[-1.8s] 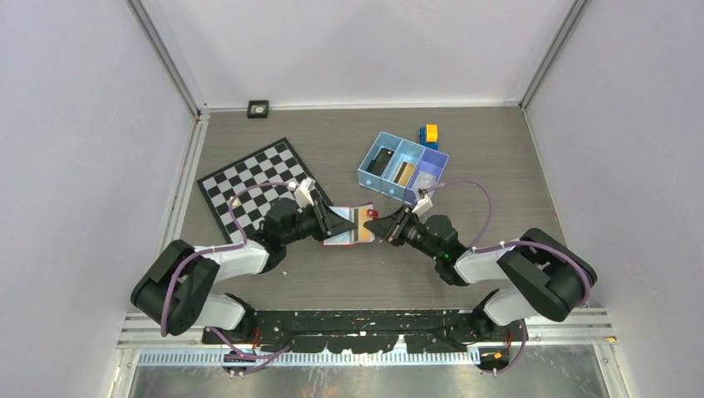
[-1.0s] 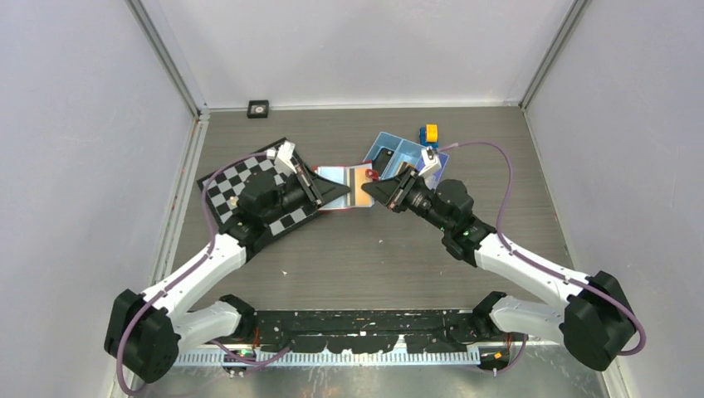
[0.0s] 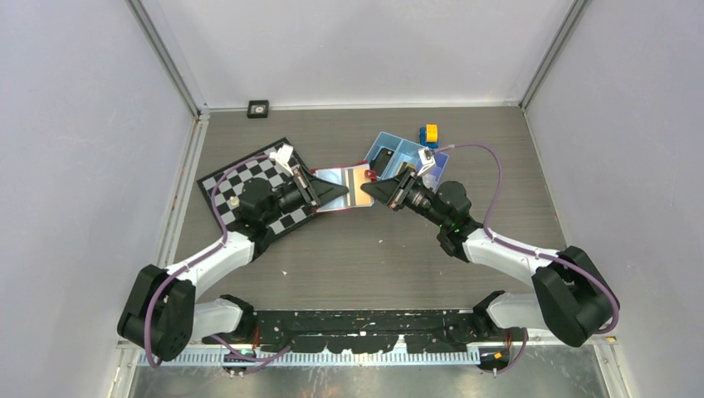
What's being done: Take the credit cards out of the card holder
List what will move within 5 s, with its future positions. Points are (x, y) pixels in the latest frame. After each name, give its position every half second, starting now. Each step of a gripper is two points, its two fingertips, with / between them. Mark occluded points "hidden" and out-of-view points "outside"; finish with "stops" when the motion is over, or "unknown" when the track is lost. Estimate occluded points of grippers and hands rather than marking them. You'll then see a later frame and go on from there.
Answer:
red card holder: (342, 188) (343, 190) (343, 193) (343, 198) (343, 200) (343, 198) (346, 196) (356, 195) (367, 197) (372, 199) (373, 201)
orange credit card: (360, 186) (359, 187) (359, 191) (360, 196) (361, 198) (354, 196) (351, 194) (344, 195) (339, 198) (338, 198) (340, 192)
robot's left gripper: (348, 190)/(349, 189) (350, 188)/(351, 188) (353, 195)/(353, 195) (352, 200)/(353, 200) (352, 201)/(352, 200) (347, 198)/(347, 198) (344, 196)/(345, 196) (339, 198)/(339, 198) (333, 201)/(333, 201) stops
robot's right gripper: (361, 187)/(363, 187) (360, 185)/(360, 185) (360, 190)/(360, 190) (362, 195)/(363, 195) (362, 195)/(363, 196) (364, 194)/(365, 195) (368, 192)/(369, 193) (380, 191)/(381, 192) (390, 196)/(391, 197) stops

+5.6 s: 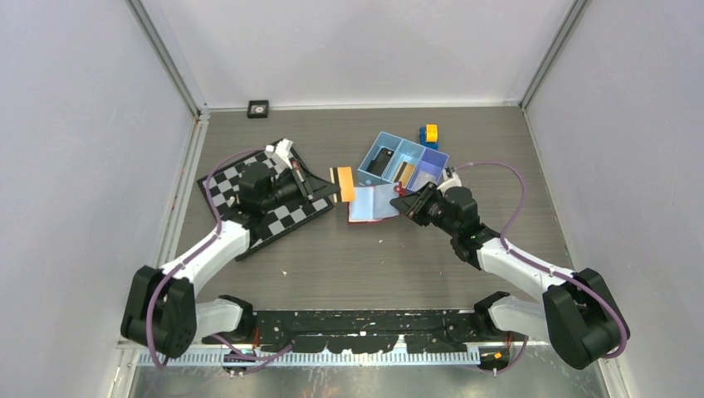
red card holder: (374, 202) (386, 212) (394, 220) (396, 225) (395, 225) (390, 217) (382, 202) (378, 198) (374, 198) (372, 202) (365, 207)
orange credit card: (343, 184) (368, 171) (388, 164) (403, 164) (404, 173) stops
robot's left gripper: (339, 188)/(339, 188) (363, 177)/(363, 176) (385, 168)/(386, 168) (397, 162)/(398, 162) (393, 169)/(399, 168) (379, 172)/(397, 172) (346, 202)/(371, 199) (354, 214)/(370, 209) (364, 205)/(365, 205) (367, 210)/(368, 210) (362, 214)/(378, 213)
robot's right gripper: (392, 202)/(394, 203) (398, 213)/(400, 215) (414, 217)/(416, 218) (412, 223)/(415, 224) (411, 223)/(414, 224) (411, 221)/(413, 222) (402, 202)/(404, 203) (394, 202)/(396, 203) (390, 200)/(391, 201) (382, 205)/(384, 205) (377, 209)/(379, 209)

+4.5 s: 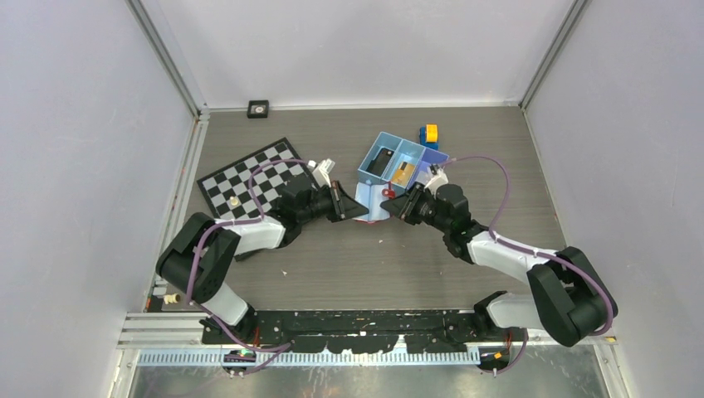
red card holder: (372, 202) (365, 207) (364, 207) (365, 205) (366, 203) (364, 205) (365, 206) (365, 204) (369, 204) (366, 207) (360, 216)
robot's left gripper: (367, 210)/(368, 210) (362, 213)/(378, 213) (368, 212)/(370, 212) (369, 207)/(371, 207) (367, 207)/(369, 206) (367, 208)/(368, 208) (367, 209)/(369, 209) (368, 209)/(370, 209) (355, 207)/(366, 204) (353, 213)/(370, 209) (359, 215)/(377, 213)
robot's right gripper: (382, 205)/(384, 205) (377, 209)/(379, 210) (379, 209)/(384, 211) (381, 204)/(387, 206) (390, 203)/(392, 204) (389, 205)/(390, 206) (386, 207)/(388, 208) (379, 205)/(385, 208) (383, 208)/(384, 208) (380, 210)/(382, 211) (370, 218)/(372, 218)

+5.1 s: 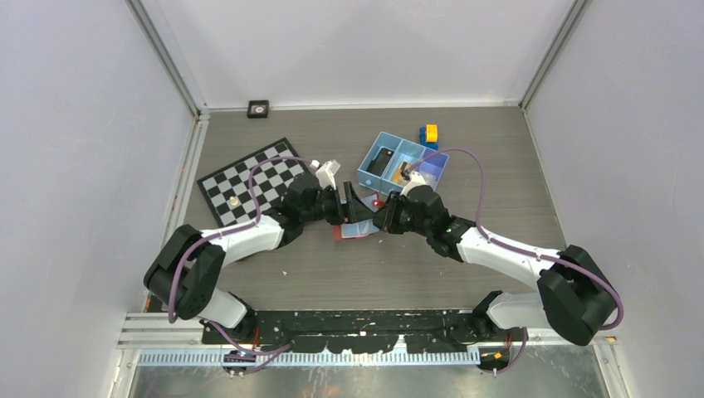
robot's left gripper: (358, 215)/(373, 213) (341, 211)/(359, 207) (321, 214)/(338, 204) (340, 210)/(355, 202) (359, 206)/(359, 206) stops
robot's right gripper: (370, 219)/(373, 219) (376, 213)/(379, 213) (383, 211)/(385, 211) (379, 211)/(381, 211) (376, 211)/(378, 211) (383, 205)/(387, 206) (380, 208)/(383, 209) (376, 213)/(380, 214) (372, 211)/(382, 214) (374, 207)/(377, 207) (372, 207)/(374, 207)

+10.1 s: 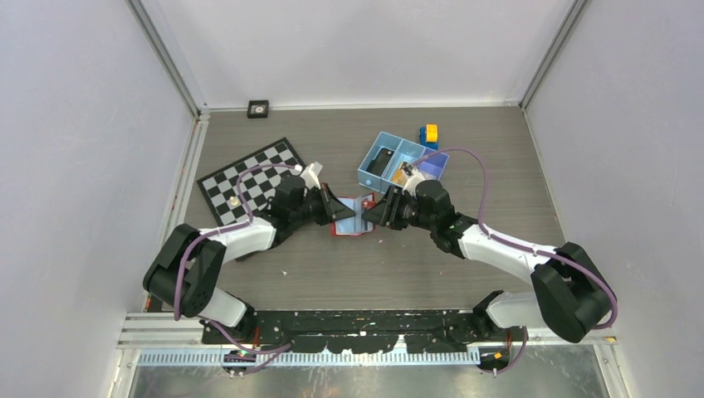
red card holder: (353, 215) (359, 215) (365, 216) (371, 218) (368, 221) (367, 218) (367, 218) (368, 217) (370, 213) (371, 209) (372, 206)
robot's left gripper: (353, 213)/(354, 213) (359, 213)/(360, 213) (360, 217)/(371, 214) (365, 219)/(377, 218) (351, 213)/(358, 210) (358, 210)/(359, 210) (356, 212)/(357, 211) (357, 209)/(358, 209) (362, 204)/(362, 204) (360, 200)/(361, 200) (361, 196)/(361, 196)
robot's right gripper: (363, 216)/(370, 217) (367, 220)/(370, 220) (374, 219)/(376, 219) (374, 222)/(377, 222) (378, 222)/(381, 222) (377, 219)/(380, 219) (390, 204)/(405, 209) (380, 206)/(387, 207) (369, 207)/(375, 209) (371, 205)/(378, 207) (368, 204)/(372, 206)

